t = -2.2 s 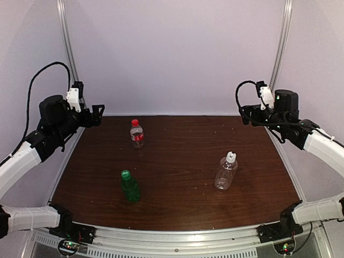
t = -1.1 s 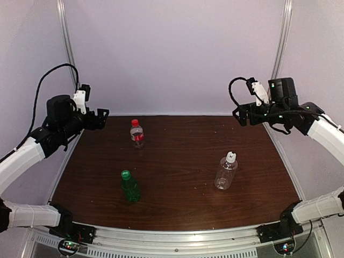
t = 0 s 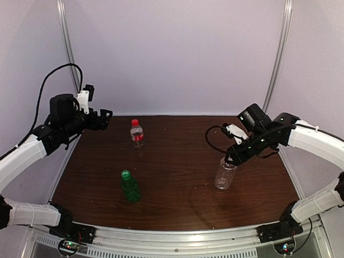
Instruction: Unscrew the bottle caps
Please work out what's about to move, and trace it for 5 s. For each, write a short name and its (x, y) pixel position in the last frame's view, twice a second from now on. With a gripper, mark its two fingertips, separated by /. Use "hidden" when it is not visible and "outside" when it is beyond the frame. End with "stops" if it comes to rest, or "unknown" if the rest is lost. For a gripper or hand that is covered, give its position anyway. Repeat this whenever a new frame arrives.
clear plastic bottle: (226, 173) (219, 164) (203, 150) (180, 136) (175, 136) (176, 139) (178, 145) (180, 142) stops
white bottle cap: (231, 157) (227, 148) (216, 133) (201, 118) (194, 116) (194, 119) (195, 123) (194, 116) (193, 113) (191, 112) (190, 111)
robot's left gripper: (93, 110)/(112, 113) (99, 109)/(117, 113) (130, 110)/(145, 122) (166, 128)/(176, 149) (173, 131)/(179, 146) (178, 141)/(180, 147) (182, 150)/(183, 156) (184, 143)/(186, 148) (184, 134)/(187, 139) (185, 136)/(188, 142) (187, 142)/(187, 149)
robot's right gripper: (226, 161)/(234, 156) (225, 154)/(230, 151) (207, 132)/(211, 129) (191, 120)/(195, 118) (187, 120)/(190, 119) (189, 125)/(191, 123) (193, 131)/(193, 127) (186, 118)/(192, 112) (187, 107)/(193, 106) (187, 108)/(189, 106) (191, 118)/(188, 111)

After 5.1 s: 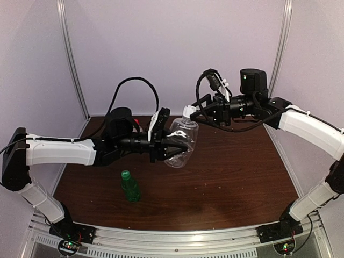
clear plastic bottle: (182, 141) (180, 135) (178, 131) (178, 131) (179, 136) (180, 138) (180, 137) (179, 133) (178, 133) (179, 137) (180, 142)
white bottle cap: (189, 111) (186, 105) (184, 102) (184, 102) (186, 106) (187, 109) (187, 107) (185, 103) (185, 104) (186, 107) (188, 111)
robot's left gripper: (186, 141)/(187, 148) (182, 132)/(185, 137) (180, 130)/(184, 135) (180, 131)/(184, 136) (183, 134)/(185, 140) (186, 142)/(186, 150) (183, 135)/(185, 142) (181, 131)/(185, 136) (180, 131)/(184, 137) (183, 137)/(185, 144) (185, 144)/(184, 152)
robot's right gripper: (191, 117)/(188, 110) (191, 93)/(199, 91) (178, 104)/(187, 103) (180, 103)/(184, 102) (182, 106)/(184, 103) (189, 115)/(186, 107) (191, 95)/(198, 92) (180, 101)/(191, 101) (182, 103)/(186, 102) (185, 107)/(187, 105) (190, 115)/(188, 109)

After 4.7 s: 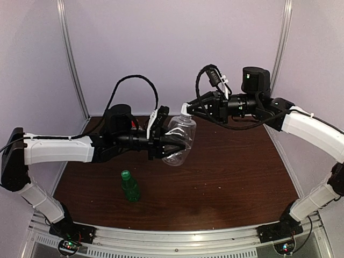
clear plastic bottle: (180, 140) (180, 143) (180, 134) (180, 132) (179, 132) (180, 139) (180, 144) (181, 142) (180, 137) (179, 134) (178, 134)
white bottle cap: (187, 109) (189, 113) (187, 104) (188, 101) (187, 102) (188, 109) (189, 113) (189, 111) (187, 107) (186, 103) (185, 104)
robot's left gripper: (185, 140)/(185, 147) (185, 144)/(185, 152) (184, 134)/(186, 140) (182, 131)/(186, 136) (182, 131)/(185, 137) (185, 139)/(186, 146) (186, 146)/(185, 153) (186, 143)/(186, 149) (183, 137)/(185, 143) (182, 133)/(185, 139) (181, 133)/(184, 139)
robot's right gripper: (188, 110)/(187, 107) (190, 114)/(189, 106) (190, 97)/(197, 94) (181, 98)/(191, 98) (180, 102)/(185, 101) (184, 111)/(185, 107) (188, 119)/(185, 111) (191, 113)/(190, 102) (189, 96)/(199, 94) (180, 102)/(190, 102) (180, 103)/(184, 103)

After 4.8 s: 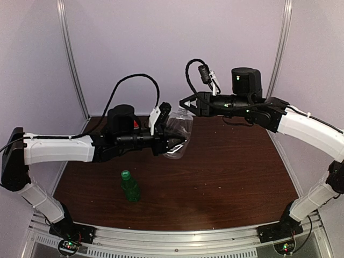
clear plastic bottle: (178, 134) (177, 133) (178, 144) (178, 142) (178, 137) (177, 134) (178, 137) (178, 145) (178, 149) (179, 147) (180, 145)
white bottle cap: (185, 104) (184, 104) (187, 112) (188, 111) (187, 107) (186, 104) (186, 105) (188, 113) (190, 117) (190, 114) (190, 111)
robot's left gripper: (181, 133)/(184, 139) (181, 133)/(184, 139) (185, 144)/(184, 152) (185, 144)/(184, 151) (183, 136)/(185, 142) (181, 133)/(184, 139) (181, 133)/(184, 139) (185, 150)/(182, 156) (185, 153)/(181, 159) (186, 150)/(183, 156) (187, 147)/(184, 153)
robot's right gripper: (180, 103)/(185, 103) (180, 104)/(184, 103) (187, 115)/(185, 110) (189, 118)/(185, 109) (186, 95)/(195, 92) (178, 104)/(188, 104) (179, 104)/(183, 103) (188, 118)/(185, 113) (190, 122)/(185, 116) (189, 118)/(186, 112) (189, 115)/(186, 109)

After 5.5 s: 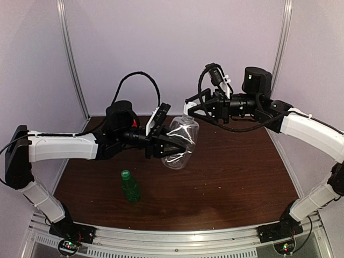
clear plastic bottle: (181, 142) (180, 139) (180, 135) (179, 132) (178, 136) (177, 141) (168, 134) (162, 126) (161, 126) (160, 126) (161, 129)
white bottle cap: (190, 109) (190, 106) (190, 104) (189, 102) (188, 104) (191, 101) (199, 110) (202, 127) (201, 138) (199, 149) (199, 153)
robot's left gripper: (187, 143)/(185, 149) (186, 138)/(186, 143) (184, 133)/(186, 138) (183, 133)/(185, 137) (182, 133)/(185, 138) (181, 147)/(181, 154) (173, 132)/(175, 139) (163, 123)/(167, 129) stops
robot's right gripper: (188, 112)/(186, 103) (188, 104)/(192, 96) (179, 97)/(195, 94) (181, 101)/(191, 100) (183, 101)/(188, 100) (190, 98)/(191, 95) (198, 99)/(202, 97) (195, 139)/(200, 137) (195, 149)/(199, 147) (196, 150)/(201, 149) (196, 145)/(208, 141)

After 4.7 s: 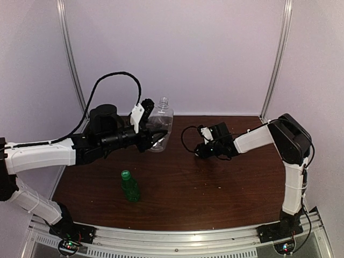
clear plastic bottle: (160, 126) (162, 130) (167, 135) (172, 137) (172, 138) (173, 138) (177, 132) (180, 142) stops
robot's left gripper: (161, 125)/(166, 131) (161, 125)/(167, 132) (168, 132)/(173, 141) (172, 133)/(175, 141) (173, 135)/(176, 143) (172, 134)/(177, 144) (160, 127)/(174, 142) (133, 118)/(153, 128) (120, 117)/(141, 124) (116, 116)/(137, 122) (116, 119)/(137, 125)
robot's right gripper: (196, 151)/(202, 149) (195, 134)/(208, 130) (190, 110)/(195, 102) (183, 119)/(186, 111) (177, 118)/(179, 113) (177, 116)/(179, 114) (179, 113)/(183, 111) (177, 125)/(181, 123) (176, 126)/(180, 124) (176, 128)/(181, 126) (173, 130)/(185, 124)

